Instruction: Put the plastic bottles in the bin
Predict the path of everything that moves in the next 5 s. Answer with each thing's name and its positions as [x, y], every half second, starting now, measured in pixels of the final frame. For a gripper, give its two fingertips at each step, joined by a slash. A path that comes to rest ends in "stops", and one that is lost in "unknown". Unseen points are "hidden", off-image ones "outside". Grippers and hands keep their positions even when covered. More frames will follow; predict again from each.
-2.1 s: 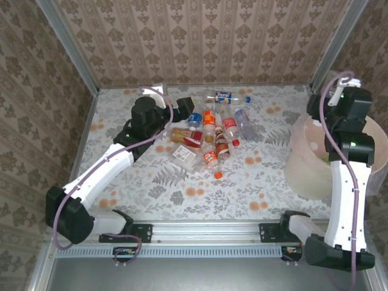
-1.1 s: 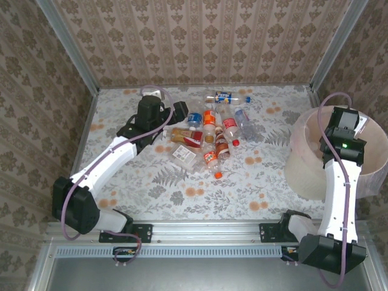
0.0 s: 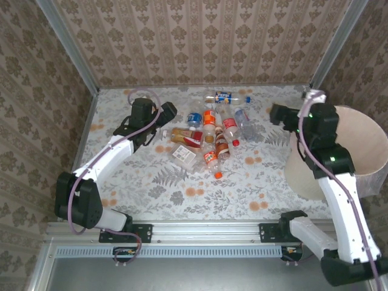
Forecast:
bluish clear bottle with white cap: [246, 124] [246, 124] [246, 124] [247, 124] [248, 123] [250, 118] [256, 100] [275, 85] [324, 88] [360, 113] [367, 135]
robot's left gripper: [156, 121]/[172, 109] [151, 128]/[166, 115] [148, 131]/[162, 117] [143, 134]/[158, 120] [144, 134]/[161, 122] [143, 137]/[160, 124] [147, 134]/[164, 122] [151, 133]/[170, 122] [155, 130]/[174, 120] [164, 123]/[184, 114] [168, 120]/[189, 113]
robot's right gripper: [278, 106]/[304, 110] [236, 108]/[258, 108] [242, 117]/[256, 118] [243, 123]/[255, 123] [241, 126]/[253, 126] [245, 122]/[255, 122] [247, 102]/[258, 102] [261, 88]/[273, 88] [315, 87]/[328, 92] [351, 113]/[365, 121] [364, 137]/[382, 148]

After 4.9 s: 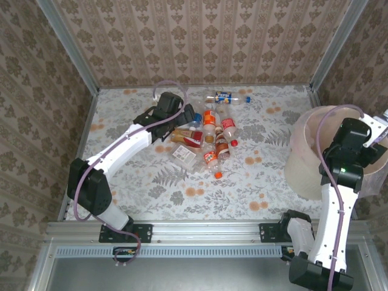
bluish clear bottle with white cap: [367, 135] hidden hidden hidden [343, 166] stops
square clear bottle with white label: [187, 158] [187, 158] [187, 158] [187, 158] [187, 158] [187, 158] [187, 158] [187, 158] [186, 150] [197, 133] [211, 117]
robot's left gripper: [168, 120]/[188, 113] [167, 120]/[188, 113] [165, 120]/[185, 112] [156, 133]/[174, 121] [161, 151]/[178, 136] [169, 157]/[185, 144] [171, 159]/[184, 146] [171, 157]/[182, 145] [167, 146]/[180, 136] [181, 118]/[196, 113] [204, 106]/[217, 104]
robot's right gripper: [363, 136]/[379, 146] [365, 137]/outside [339, 125]/[368, 140] [289, 111]/[317, 114] [248, 114]/[271, 106] [246, 116]/[269, 106] [245, 117]/[268, 108] [241, 119]/[264, 109] [236, 121]/[257, 114] [224, 127]/[240, 124] [213, 128]/[226, 124]

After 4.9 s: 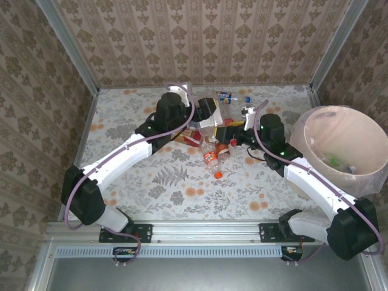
square clear bottle with white label: [210, 118] [216, 116] [218, 115] [225, 114] [247, 111] [284, 92] [325, 96] [332, 126] [327, 150] [325, 149] hidden
robot's left gripper: [200, 105]/[214, 102] [208, 108]/[221, 106] [209, 106]/[222, 105] [202, 102]/[221, 102] [181, 107]/[202, 102] [164, 122]/[182, 110] [164, 124]/[182, 112] [162, 128]/[178, 115] [164, 136]/[179, 122] [165, 138]/[180, 124] [165, 140]/[180, 126]
robot's right gripper: [214, 129]/[229, 125] [209, 124]/[219, 122] [210, 121]/[218, 120] [216, 121]/[224, 120] [237, 108]/[248, 109] [273, 89]/[286, 89] [314, 98]/[330, 101] [331, 113]/[347, 119] [316, 128]/[337, 137] [323, 121]/[351, 134] [273, 112]/[300, 113]

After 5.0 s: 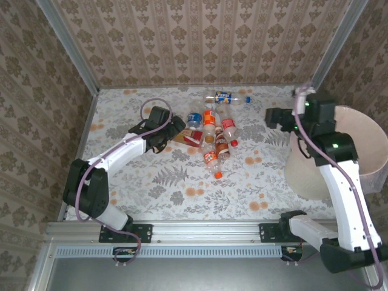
clear bottle with red label and red cap: [227, 123] [227, 123] [227, 123] [227, 123] [229, 124] [238, 114] [249, 102] [274, 88] [328, 86] [341, 109] [335, 122]
robot's left gripper: [165, 140]/[180, 126] [163, 141]/[178, 127] [160, 147]/[175, 132] [159, 148]/[173, 133] [159, 148]/[173, 133] [160, 146]/[176, 132] [163, 147]/[179, 133] [162, 145]/[178, 133] [166, 141]/[183, 130] stops
robot's right gripper: [271, 112]/[298, 112] [225, 117]/[247, 112] [220, 117]/[239, 113] [221, 120]/[236, 116] [222, 121]/[234, 118] [227, 112]/[237, 109] [235, 90]/[247, 88] [267, 71]/[282, 71] [325, 70]/[342, 74] [346, 95]/[361, 101] [323, 104]/[345, 112]

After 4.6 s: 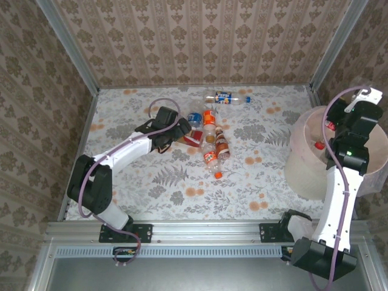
clear bottle with red label and red cap: [341, 115] [333, 123] [326, 132] hidden [326, 132] stops
amber tea bottle with red and gold label: [184, 137] [184, 137] [184, 137] [184, 137] [184, 137] [184, 137] [185, 132] [186, 124] [187, 116] [198, 115] [207, 114]
robot's left gripper: [168, 140]/[185, 128] [168, 144]/[185, 133] [167, 144]/[183, 132] [168, 144]/[183, 130] [169, 143]/[182, 127] [172, 143]/[183, 127] [173, 139]/[182, 126] [173, 135]/[180, 124] [176, 110]/[184, 103] [197, 105]/[205, 103] [204, 103]/[210, 103]
robot's right gripper: [340, 99]/[355, 105] [322, 103]/[344, 111] [313, 100]/[336, 107] [291, 98]/[316, 100] [249, 102]/[273, 94] [224, 121]/[245, 109] [224, 123]/[245, 111] [223, 122]/[244, 112] [212, 128]/[230, 122] [201, 127]/[218, 125] [198, 128]/[211, 125]

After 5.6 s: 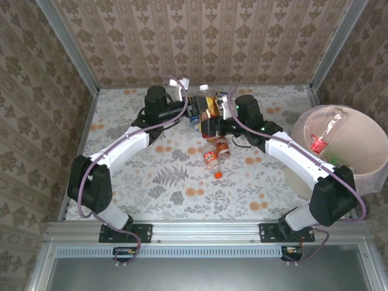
amber tea bottle with red and gold label: [208, 113] [231, 103] [270, 89] [314, 86] [347, 108] [370, 133] hidden [337, 157] hidden [337, 158] [337, 158]
robot's left gripper: [205, 102]/[211, 101] [187, 99]/[201, 95] [163, 116]/[180, 106] [162, 118]/[177, 107] [166, 122]/[181, 109] [167, 122]/[182, 110] [167, 123]/[182, 110] [166, 123]/[181, 111] [163, 130]/[179, 118] [160, 135]/[176, 122] [160, 137]/[175, 124]
robot's right gripper: [200, 126]/[209, 124] [217, 122]/[229, 121] [259, 100]/[274, 100] [303, 97]/[322, 99] [340, 126]/[361, 134] [358, 146]/[380, 157] [360, 143]/outside [345, 127]/[376, 142] [274, 98]/[299, 102] [228, 123]/[250, 122] [221, 142]/[240, 140]

